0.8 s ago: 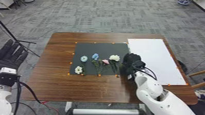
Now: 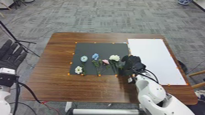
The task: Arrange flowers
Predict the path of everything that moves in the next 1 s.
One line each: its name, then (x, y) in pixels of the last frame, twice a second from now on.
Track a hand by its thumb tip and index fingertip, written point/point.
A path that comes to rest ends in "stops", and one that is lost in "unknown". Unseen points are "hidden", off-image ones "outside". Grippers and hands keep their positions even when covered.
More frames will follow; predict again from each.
left black robot hand: (0, 52)/(10, 41) (0, 52)/(10, 41) (0, 54)/(2, 42)
right black robot hand: (120, 65)/(122, 60) (123, 63)/(126, 56) (147, 44)/(144, 34)

